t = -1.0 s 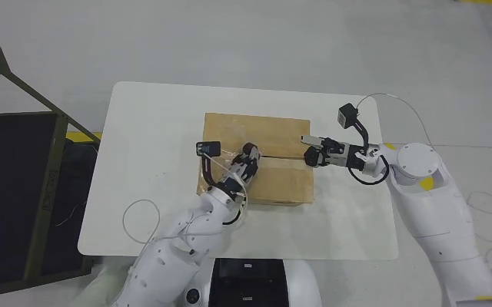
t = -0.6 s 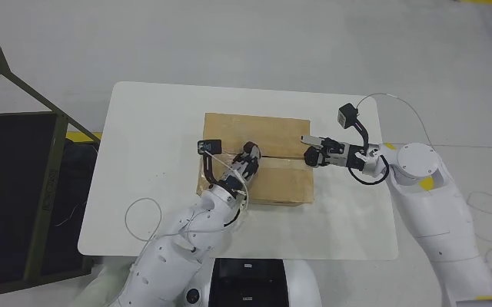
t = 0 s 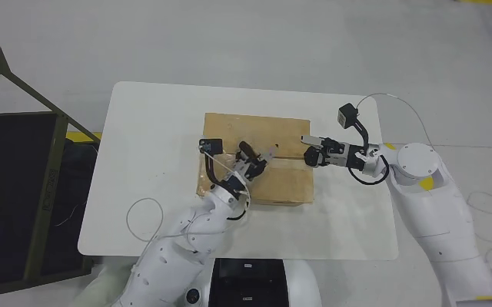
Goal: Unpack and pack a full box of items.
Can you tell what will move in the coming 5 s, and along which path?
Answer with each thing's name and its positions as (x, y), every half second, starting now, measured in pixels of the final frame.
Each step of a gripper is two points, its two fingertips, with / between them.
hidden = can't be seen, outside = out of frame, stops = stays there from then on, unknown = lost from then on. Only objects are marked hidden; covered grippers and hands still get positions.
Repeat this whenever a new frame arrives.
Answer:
robot's left gripper: (247, 146)/(278, 147) (271, 150)/(305, 163) (290, 157)/(323, 188) (248, 141)/(278, 162) (199, 123)/(215, 124) (151, 111)/(160, 97) (133, 108)/(139, 88) stops
robot's right gripper: (302, 137)/(306, 156) (302, 137)/(306, 156) (302, 137)/(306, 156) (302, 137)/(306, 156) (302, 137)/(306, 156) (302, 137)/(306, 156) (302, 137)/(306, 156) (302, 137)/(306, 156) (293, 134)/(293, 152) (245, 138)/(253, 158) (243, 138)/(250, 159)

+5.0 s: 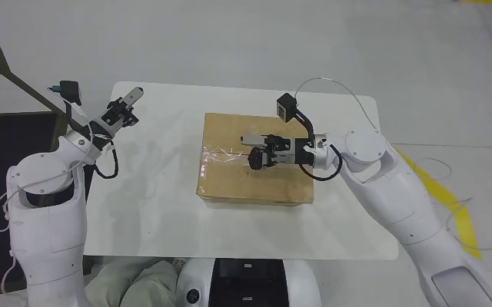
robot's right gripper: (243, 138)/(250, 159) (208, 126)/(223, 154) (179, 126)/(200, 154) (176, 126)/(200, 155) (184, 127)/(207, 154) (200, 129)/(222, 155) (219, 135)/(242, 158) (240, 136)/(260, 159) (262, 133)/(280, 159) (289, 130)/(302, 159) (301, 136)/(310, 165)

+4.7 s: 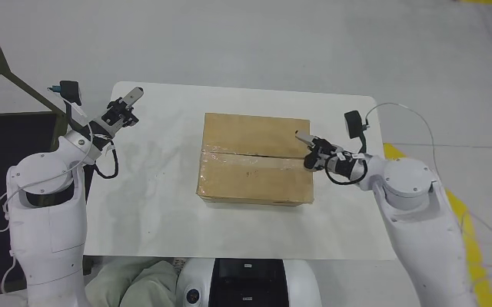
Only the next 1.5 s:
robot's right gripper: (296, 131)/(308, 160) (308, 136)/(314, 166) (328, 128)/(327, 158) (374, 118)/(360, 144)

